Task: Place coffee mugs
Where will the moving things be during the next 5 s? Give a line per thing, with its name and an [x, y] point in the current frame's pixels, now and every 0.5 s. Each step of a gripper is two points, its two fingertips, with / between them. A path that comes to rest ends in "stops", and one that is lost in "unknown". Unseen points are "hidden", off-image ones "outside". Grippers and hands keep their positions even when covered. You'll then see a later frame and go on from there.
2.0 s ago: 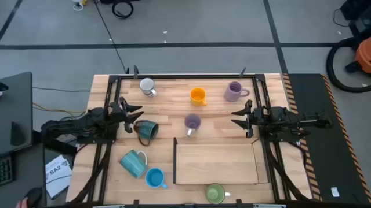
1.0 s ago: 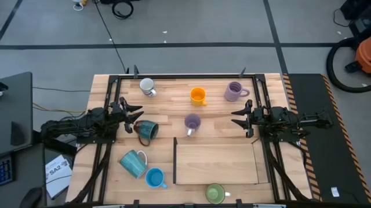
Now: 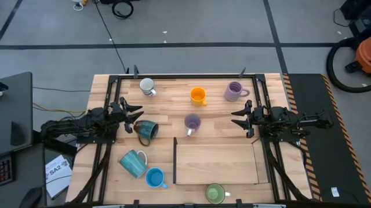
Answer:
white mug with blue pattern: [148, 87] [148, 87] [148, 87] [148, 87] [148, 87] [148, 87] [148, 87] [148, 87] [149, 87] [152, 83] [170, 73]
robot's left gripper: [143, 107]/[144, 112] [141, 104]/[143, 108] [134, 93]/[135, 97] [136, 84]/[140, 86] [135, 79]/[141, 79] [136, 83]/[142, 82] [138, 87]/[144, 85] [140, 87]/[144, 86] [142, 85]/[144, 84] [145, 81]/[146, 81] [164, 66]/[165, 67]

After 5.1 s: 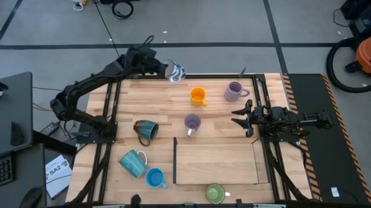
white mug with blue pattern: [174, 71] [189, 99] [193, 117] [197, 134] [198, 145] [196, 147] stops
robot's left gripper: [169, 66]/[169, 66] [186, 91]/[186, 92] [199, 128]/[199, 129] [206, 135]/[206, 136] [199, 136]/[199, 137] [198, 139]/[198, 141] [199, 140]/[199, 141] [200, 139]/[200, 144] [202, 136]/[202, 143] [191, 125]/[190, 132] [165, 115]/[166, 123]

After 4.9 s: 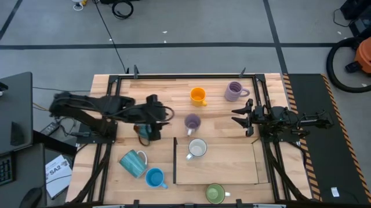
robot's left gripper: [168, 115]/[169, 123] [158, 118]/[159, 125] stops
robot's right gripper: [231, 117]/[231, 111] [237, 111]/[236, 106] [235, 103]/[234, 98] [214, 106]/[215, 100] [200, 118]/[200, 112] [195, 125]/[195, 120] [195, 139]/[194, 134] [194, 144]/[193, 138] [196, 143]/[195, 138] [198, 144]/[197, 138] [199, 144]/[198, 139]

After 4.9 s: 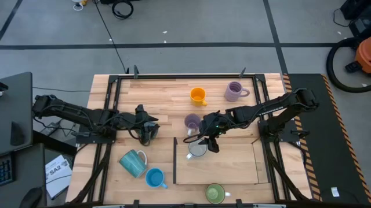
white mug with blue pattern: [197, 148] [197, 148] [199, 149] [201, 149] [205, 149] [216, 148] [226, 148] [235, 146] [242, 144] [244, 144] [245, 144]
robot's right gripper: [199, 144]/[198, 139] [199, 144]/[198, 139] [199, 142]/[198, 140] [199, 141]/[199, 141] [198, 142]/[198, 141] [206, 141]/[205, 141] [224, 138]/[224, 138] [235, 137]/[235, 137] [242, 136]/[242, 136] stops

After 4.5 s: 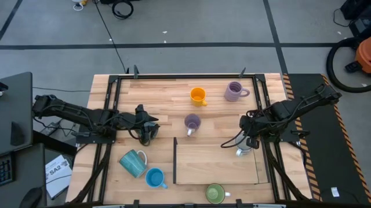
robot's right gripper: [244, 135]/[244, 135] [244, 136]/[244, 136] [244, 136]/[244, 135] [244, 138]/[245, 135] [244, 139]/[245, 134] [244, 139]/[244, 135] [244, 139]/[244, 135] [239, 131]/[239, 126] [225, 108]/[225, 101] [227, 85]/[228, 80] [230, 81]/[230, 76]

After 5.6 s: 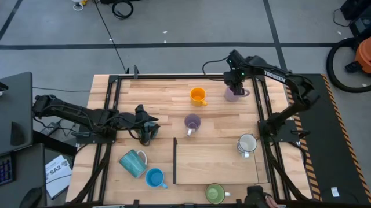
ribbed lavender mug: [235, 92] [235, 92] [235, 92] [237, 96] [236, 98] [234, 102] [229, 105] [226, 108] [227, 117] [224, 130] [224, 139]
robot's right gripper: [231, 87]/[231, 82] [231, 87]/[231, 82] [231, 87]/[230, 82] [231, 92]/[231, 87] [231, 91]/[231, 87] [233, 92]/[233, 91] [232, 94]/[233, 94] [230, 99]/[230, 99] [232, 108]/[233, 108] [232, 121]/[232, 121] [234, 132]/[234, 132]

